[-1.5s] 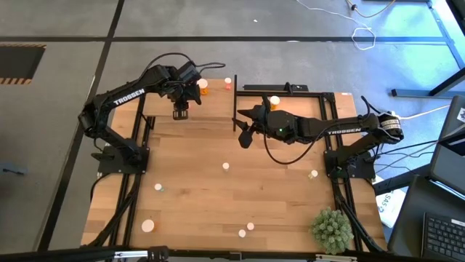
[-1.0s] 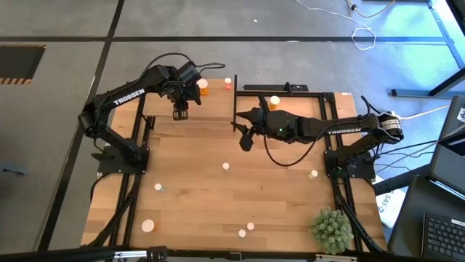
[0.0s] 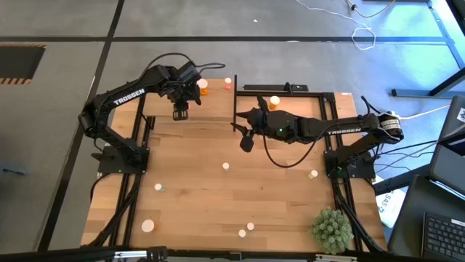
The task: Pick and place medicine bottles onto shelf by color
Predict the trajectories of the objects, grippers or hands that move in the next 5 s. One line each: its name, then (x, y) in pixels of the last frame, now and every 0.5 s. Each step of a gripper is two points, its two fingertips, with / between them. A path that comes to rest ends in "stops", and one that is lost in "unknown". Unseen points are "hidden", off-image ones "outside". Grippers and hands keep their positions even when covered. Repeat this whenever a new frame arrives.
robot's left gripper: (185, 100)/(186, 106) (187, 101)/(187, 107) (188, 100)/(188, 107) (187, 98)/(187, 106) (186, 89)/(186, 97) (181, 86)/(183, 95) (166, 92)/(169, 100) (163, 102)/(165, 110) (156, 103)/(158, 112) stops
robot's right gripper: (231, 123)/(235, 114) (231, 123)/(235, 114) (231, 123)/(235, 114) (231, 123)/(235, 114) (231, 123)/(235, 114) (231, 123)/(235, 114) (231, 123)/(235, 114) (231, 123)/(235, 114) (229, 120)/(233, 111) (211, 103)/(214, 95) (196, 114)/(198, 106)

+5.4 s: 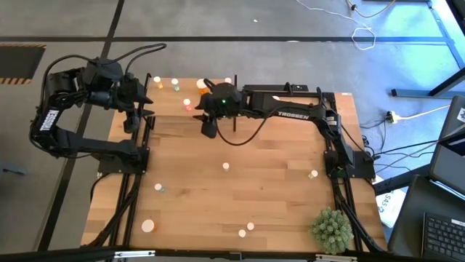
robot's right gripper: (194, 116)/(196, 108) (194, 113)/(197, 104) (189, 110)/(193, 102) (189, 107)/(193, 100) (188, 104)/(193, 96) (188, 107)/(192, 99) (186, 108)/(190, 100) (186, 106)/(190, 98) stops

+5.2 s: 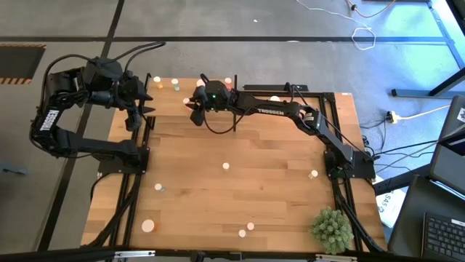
pink medicine bottle with white cap: (187, 104) (187, 105) (187, 103) (193, 96) (208, 85) (215, 86) (220, 88) (225, 90) (224, 94) (223, 99) (224, 100)
robot's left gripper: (153, 99)/(155, 109) (153, 99)/(155, 109) (153, 100)/(155, 109) (153, 99)/(155, 109) (156, 99)/(158, 108) (161, 99)/(163, 108) (161, 99)/(163, 108) (164, 97)/(166, 106) (173, 98)/(174, 107) (176, 96)/(178, 106) (177, 96)/(178, 105)
robot's right gripper: (187, 104)/(189, 100) (186, 106)/(188, 102) (186, 104)/(188, 100) (191, 98)/(193, 92) (208, 86)/(211, 80) (215, 88)/(218, 83) (225, 85)/(229, 80) (222, 90)/(226, 85) (230, 98)/(233, 93) (224, 101)/(226, 96) (223, 102)/(226, 98)

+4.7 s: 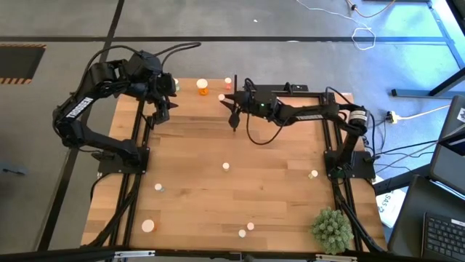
robot's left gripper: (177, 96)/(178, 105) (177, 96)/(178, 105) (177, 96)/(178, 105) (177, 96)/(178, 105) (177, 96)/(178, 105) (177, 96)/(178, 105) (176, 96)/(178, 105) (176, 97)/(178, 106) (169, 101)/(171, 109) (166, 108)/(168, 116) (169, 116)/(171, 125)
robot's right gripper: (220, 101)/(223, 96) (224, 103)/(226, 98) (226, 99)/(229, 95) (227, 100)/(230, 96) (226, 100)/(230, 95) (226, 102)/(230, 96) (226, 102)/(230, 95) (232, 99)/(236, 92) (242, 116)/(245, 107) (250, 135)/(251, 125) (262, 137)/(264, 129)

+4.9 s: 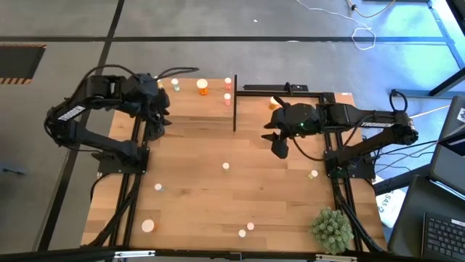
robot's left gripper: (169, 114)/(172, 123) (168, 122)/(170, 130) (181, 115)/(183, 123) (182, 92)/(187, 100) (178, 84)/(185, 90) stops
robot's right gripper: (261, 137)/(264, 128) (262, 124)/(268, 120) (266, 103)/(272, 103) (267, 93)/(274, 93) (263, 88)/(269, 87) (263, 88)/(269, 86) (263, 88)/(269, 87) (267, 88)/(273, 89) (270, 91)/(278, 92) (267, 94)/(279, 97) (267, 98)/(280, 101)

